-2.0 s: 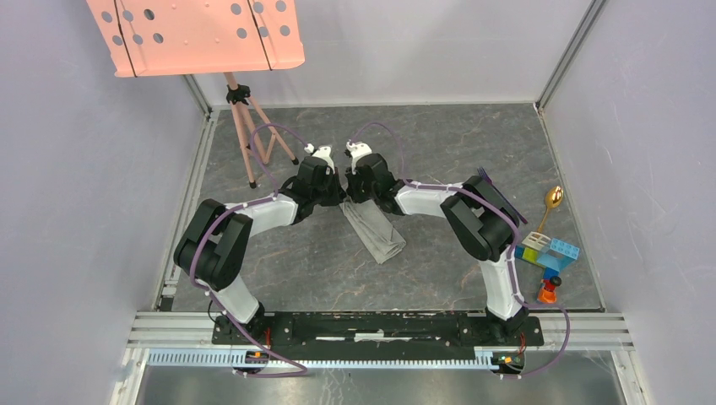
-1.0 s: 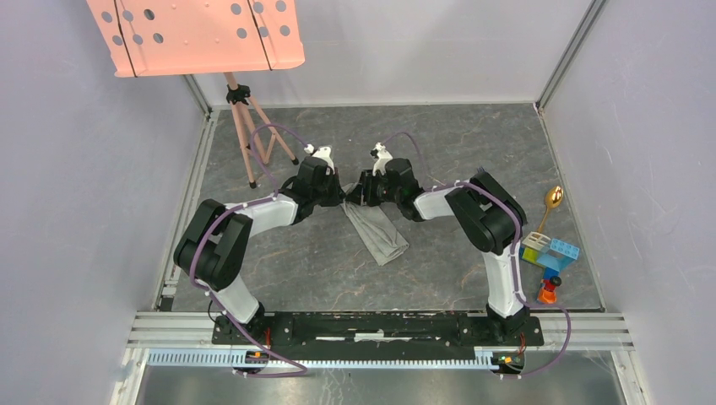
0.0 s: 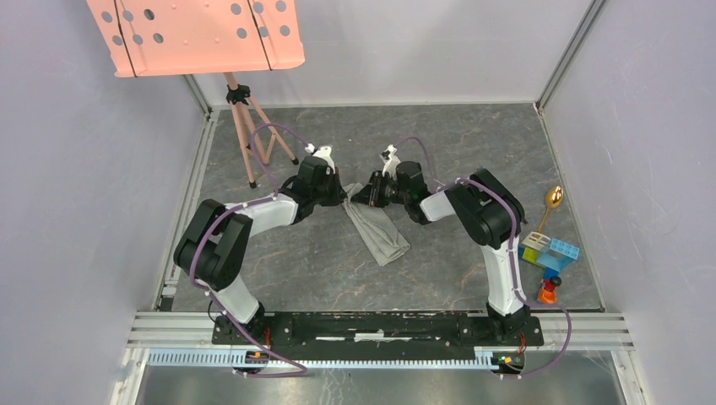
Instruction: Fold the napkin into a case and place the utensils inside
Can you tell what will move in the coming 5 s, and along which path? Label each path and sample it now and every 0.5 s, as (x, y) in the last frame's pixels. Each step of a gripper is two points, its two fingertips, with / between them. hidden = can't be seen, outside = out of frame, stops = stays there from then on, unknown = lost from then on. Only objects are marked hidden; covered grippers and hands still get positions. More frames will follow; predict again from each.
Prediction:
robot's left gripper: (346, 194)/(346, 194) (349, 191)/(349, 191) (348, 194)/(348, 194) (351, 192)/(351, 192) (347, 193)/(353, 192) (361, 189)/(361, 189) (352, 194)/(362, 190) (343, 236)/(350, 230) (364, 244)/(368, 240) (365, 243)/(368, 241) (369, 242)/(370, 241)
robot's right gripper: (352, 199)/(353, 199) (349, 196)/(352, 196) (354, 195)/(354, 195) (346, 194)/(346, 194) (356, 194)/(359, 194) (366, 207)/(367, 207) (368, 212)/(380, 204) (378, 225)/(388, 212) (377, 233)/(385, 221) (374, 239)/(383, 225) (374, 235)/(377, 230)

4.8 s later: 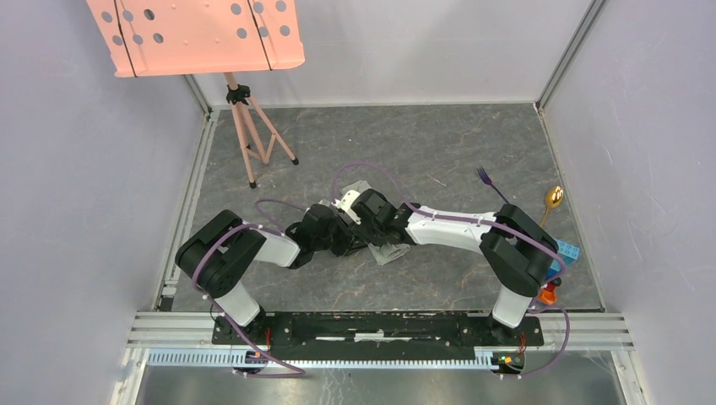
grey cloth napkin: (375, 223) (375, 223) (375, 223) (375, 224) (376, 224) (376, 225) (376, 225) (376, 225) (375, 225) (374, 225) (363, 237)
robot's left gripper: (368, 243)/(369, 241) (371, 242)/(371, 242) (373, 242)/(373, 242) (358, 246)/(360, 244) (357, 192)/(357, 192) (358, 204)/(358, 204) (356, 204)/(356, 204) (356, 204)/(356, 204) (355, 204)/(355, 204) (355, 204)/(355, 204) (330, 181)/(338, 177)
robot's right gripper: (372, 239)/(380, 227) (376, 231)/(376, 231) (367, 233)/(367, 233) (374, 237)/(374, 237) (374, 237)/(374, 237) (367, 236)/(373, 231) (371, 251)/(375, 247) (372, 251)/(384, 239) (360, 242)/(375, 225) (369, 241)/(373, 236) (366, 244)/(366, 244)

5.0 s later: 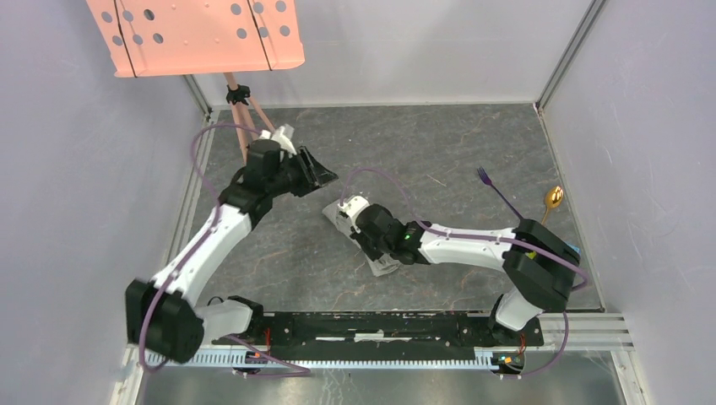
grey cloth napkin: (362, 238) (333, 284) (351, 261) (348, 263) (353, 242) (357, 240) (346, 233) (318, 226) (313, 228) (310, 229) (326, 228)
robot's left gripper: (327, 181)/(336, 176) (297, 202)/(309, 197) (314, 218)/(325, 214) (330, 233)/(337, 230) (317, 236)/(327, 232) (324, 249)/(338, 245) (324, 256)/(339, 252) (310, 249)/(329, 245) (286, 220)/(306, 210) (287, 216)/(306, 207) (294, 221)/(311, 213)
robot's right gripper: (364, 246)/(364, 246) (345, 282)/(345, 282) (367, 239)/(378, 235) (368, 289)/(373, 281) (391, 246)/(402, 236) (384, 260)/(400, 248) (367, 245)/(376, 241) (348, 224)/(359, 220) (349, 266)/(360, 261) (323, 261)/(335, 261) (326, 240)/(335, 243)

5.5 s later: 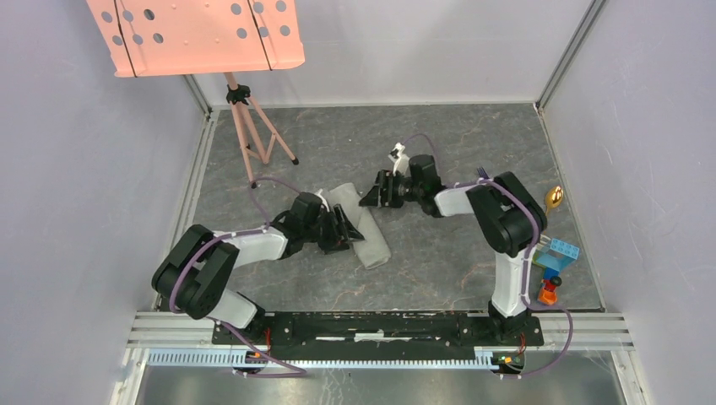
grey cloth napkin: (360, 226) (360, 226) (356, 228) (356, 228) (356, 228) (359, 226) (359, 225) (366, 214) (375, 200) (376, 202) (385, 190)
robot's left gripper: (348, 244)/(362, 236) (342, 238)/(354, 230) (360, 188)/(364, 185) (356, 191)/(364, 186) (341, 196)/(353, 190) (333, 191)/(351, 183) (289, 204)/(310, 198) (287, 219)/(307, 213) (290, 220)/(310, 214) (301, 228)/(319, 218) (293, 219)/(311, 210)
robot's right gripper: (362, 204)/(374, 204) (391, 234)/(405, 227) (361, 258)/(367, 253) (362, 260)/(367, 256) (361, 263)/(366, 258) (358, 251)/(372, 236) (354, 251)/(369, 233) (365, 240)/(375, 230) (391, 212)/(402, 203) (370, 215)/(384, 196) (374, 196)/(390, 182)

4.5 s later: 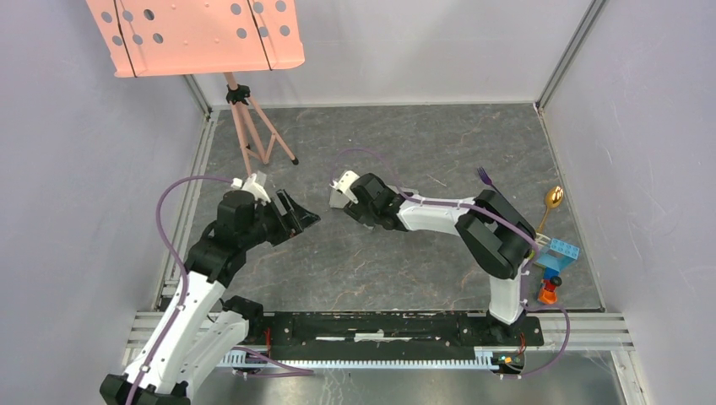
grey cloth napkin: (376, 202) (386, 189) (414, 177) (437, 171) (436, 162) stops
purple fork: (501, 195) (501, 195) hidden hidden (501, 195) (501, 195) (501, 195) (502, 192) (500, 173) (463, 155) (427, 137)
robot's left gripper: (300, 226)/(318, 217) (293, 220)/(311, 210) (294, 221)/(311, 211) (295, 220)/(313, 210) (309, 202)/(328, 200) (314, 199)/(334, 202) (324, 205)/(343, 210) (325, 206)/(343, 211) (331, 211)/(349, 214) (353, 213)/(363, 205) (362, 207)/(372, 198)
robot's right gripper: (369, 214)/(383, 196) (376, 193)/(392, 180) (411, 168)/(428, 159) (422, 165)/(440, 152) (442, 149)/(464, 130) (492, 187)/(510, 175) (499, 195)/(512, 188) (496, 190)/(498, 188) (502, 158)/(502, 158) (433, 95)/(433, 95) (396, 120)/(396, 120)

